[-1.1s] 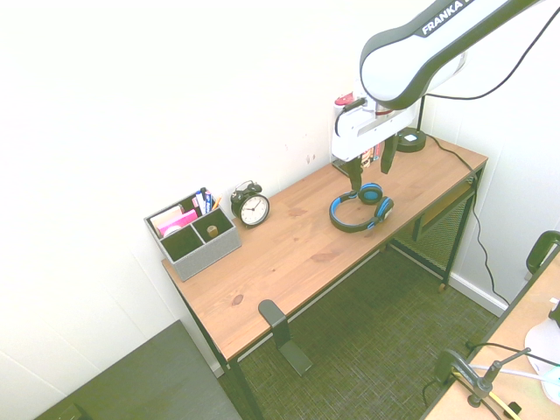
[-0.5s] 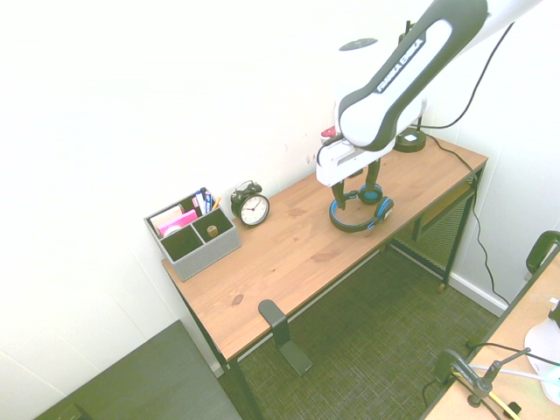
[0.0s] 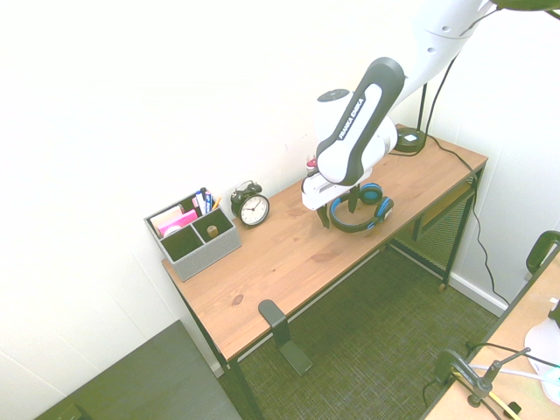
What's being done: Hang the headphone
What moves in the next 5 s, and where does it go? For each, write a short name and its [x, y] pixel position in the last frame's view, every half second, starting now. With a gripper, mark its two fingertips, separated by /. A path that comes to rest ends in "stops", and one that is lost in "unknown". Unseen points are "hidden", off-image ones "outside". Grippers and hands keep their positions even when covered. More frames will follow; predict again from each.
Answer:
black and blue headphones: [361, 208] [361, 208] [361, 208] [350, 205] [338, 201] [329, 276] [324, 356] [319, 358] [316, 359] [306, 368] [294, 375]
robot gripper: [327, 228]/[352, 213] [324, 227]/[343, 215] [326, 226]/[337, 219] [315, 220]/[324, 215] [305, 215]/[311, 212] [294, 292]/[300, 289] [289, 371]/[294, 367] [288, 376]/[293, 371] [285, 376]/[296, 366] [276, 375]/[301, 353] [270, 362]/[297, 339]

